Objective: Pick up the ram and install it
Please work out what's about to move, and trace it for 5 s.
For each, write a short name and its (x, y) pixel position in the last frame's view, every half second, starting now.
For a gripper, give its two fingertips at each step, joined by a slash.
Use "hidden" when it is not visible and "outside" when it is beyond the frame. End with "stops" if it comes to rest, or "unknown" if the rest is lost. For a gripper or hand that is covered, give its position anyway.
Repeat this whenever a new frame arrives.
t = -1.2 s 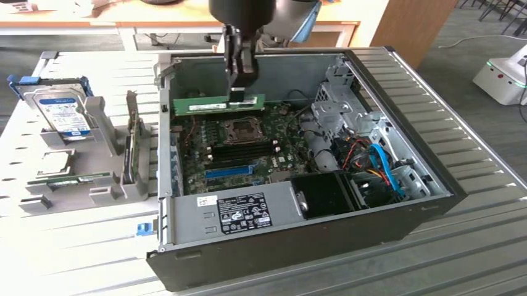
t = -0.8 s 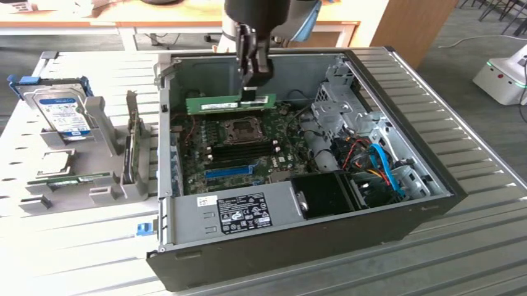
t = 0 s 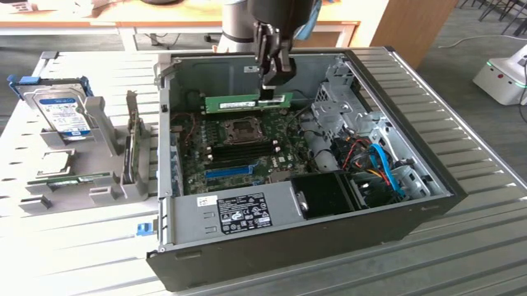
green RAM stick: (249, 103) (249, 102) (250, 101) (250, 100) (251, 99) (251, 97) (250, 95) (249, 93) (248, 90) (248, 87) (247, 86)
black robot gripper: (266, 100)/(266, 97) (267, 99)/(267, 96) (267, 98)/(267, 95) (268, 97)/(268, 94) (268, 96)/(268, 93) (268, 95)/(268, 91) (267, 92)/(267, 89) (266, 90)/(266, 87) (265, 87)/(265, 84) (264, 84)/(264, 81) (263, 83)/(263, 80)

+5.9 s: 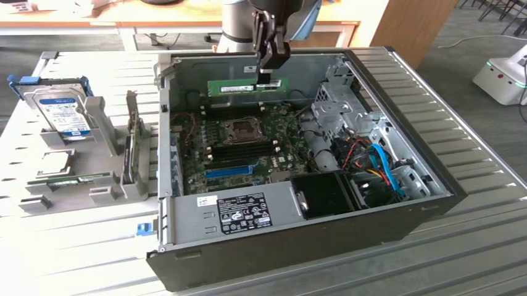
green RAM stick: (247, 87) (247, 90) (247, 93) (248, 96) (248, 98) (248, 99) (248, 99) (248, 99) (249, 99) (248, 102) (248, 105)
black robot gripper: (263, 85)/(263, 81) (263, 87)/(263, 84) (263, 90)/(263, 87) (263, 93)/(263, 90) (263, 96)/(263, 93) (263, 97)/(263, 94) (263, 97)/(263, 94) (263, 97)/(263, 94) (263, 97)/(263, 94) (263, 100)/(263, 97) (263, 103)/(263, 100)

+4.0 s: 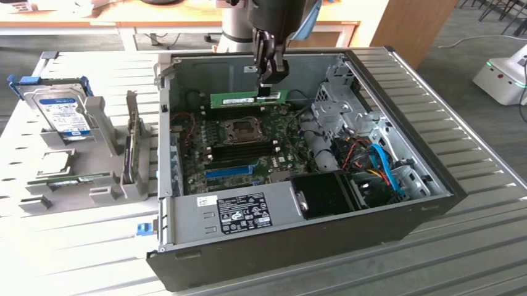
green RAM stick: (249, 99) (248, 102) (248, 105) (248, 108) (247, 111) (247, 114) (247, 117) (246, 121) (246, 124) (246, 128) (246, 131)
black robot gripper: (263, 97)/(263, 94) (263, 100)/(263, 97) (263, 103)/(263, 100) (262, 106)/(262, 103) (262, 109)/(262, 106) (262, 112)/(262, 109) (261, 116)/(261, 113) (260, 119)/(260, 116) (260, 123)/(260, 119) (259, 126)/(259, 123) (259, 129)/(259, 126)

